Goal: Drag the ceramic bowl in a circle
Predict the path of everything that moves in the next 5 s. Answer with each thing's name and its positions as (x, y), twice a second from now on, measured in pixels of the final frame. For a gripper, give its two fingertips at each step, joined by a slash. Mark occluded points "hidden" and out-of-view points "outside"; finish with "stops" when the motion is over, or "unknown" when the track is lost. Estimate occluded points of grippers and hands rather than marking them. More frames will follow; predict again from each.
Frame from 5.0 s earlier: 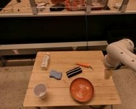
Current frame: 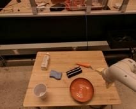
robot's right gripper: (106, 88)/(95, 73) (105, 88)/(93, 74) (103, 88)/(90, 75) (101, 88)/(88, 76) (98, 87)/(85, 77) (96, 87)/(82, 78) (95, 86)/(80, 78) (94, 85)/(79, 79) (93, 85)/(78, 80) (92, 84)/(77, 80) (91, 83)/(76, 80)

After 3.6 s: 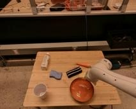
robot's right gripper: (93, 85)/(79, 79) (92, 84)/(78, 80) (91, 84)/(77, 80) (91, 83)/(76, 80) (90, 82)/(76, 79) (90, 81)/(76, 79) (91, 80)/(76, 79) (94, 82)/(79, 81) (99, 87)/(85, 85) (98, 91)/(86, 89) (92, 90)/(88, 89)

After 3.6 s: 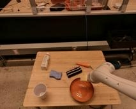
orange ceramic bowl: (82, 90) (82, 90) (82, 90) (81, 89) (77, 88) (74, 86) (73, 85) (76, 84) (78, 83) (81, 82) (83, 81)
robot's right gripper: (95, 83)/(81, 82) (99, 88)/(85, 86) (97, 91)/(86, 89) (91, 89)/(88, 89) (89, 88)/(86, 88) (86, 85)/(85, 85) (83, 84)/(82, 84) (81, 82)/(81, 82) (83, 80)/(82, 80) (85, 80)/(84, 80) (93, 82)/(92, 82)

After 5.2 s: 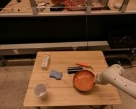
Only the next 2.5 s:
orange ceramic bowl: (84, 81) (81, 88) (77, 96) (74, 87) (79, 81) (86, 82)
robot's right gripper: (95, 84)/(94, 84) (97, 94)/(96, 93) (89, 97)/(88, 97) (84, 87)/(84, 87) (89, 81)/(88, 81) (100, 88)/(99, 88)

